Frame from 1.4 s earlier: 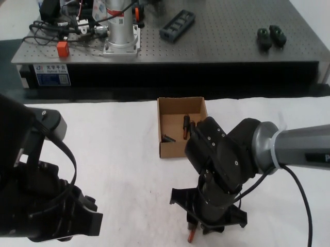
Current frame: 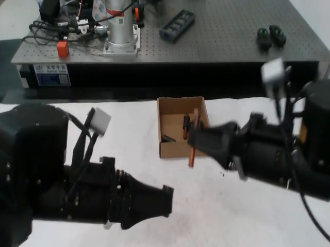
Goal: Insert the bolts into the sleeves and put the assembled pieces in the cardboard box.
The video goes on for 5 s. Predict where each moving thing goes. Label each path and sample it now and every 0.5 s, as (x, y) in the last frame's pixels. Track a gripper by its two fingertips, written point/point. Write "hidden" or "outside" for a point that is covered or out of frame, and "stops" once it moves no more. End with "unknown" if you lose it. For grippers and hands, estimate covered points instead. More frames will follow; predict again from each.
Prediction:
copper bolt: (194, 138) (190, 130) (186, 133) (183, 133) (180, 135) (170, 135) (163, 125) (181, 110) (181, 128) (173, 134) (171, 135)
black sleeve: (167, 201) (172, 196) (173, 190) (174, 183) (175, 175) (168, 152) (164, 121) (181, 105) (183, 124) (172, 133) (170, 134)
left gripper: (170, 201)/(168, 203) (176, 196)/(174, 199) (177, 190)/(175, 193) (178, 183)/(176, 186) (179, 176)/(176, 178) (172, 151)/(169, 155) (167, 119)/(166, 122) (178, 107)/(185, 104) (179, 124)/(186, 124) (168, 97)/(181, 96) (144, 154)/(144, 156)
right gripper: (189, 137)/(192, 135) (184, 129)/(187, 127) (181, 131)/(184, 129) (178, 130)/(180, 128) (175, 132)/(178, 130) (183, 136)/(186, 134) (213, 162)/(215, 160) (254, 224)/(256, 226) (255, 222)/(258, 224) (260, 201)/(263, 203) (266, 208)/(269, 210)

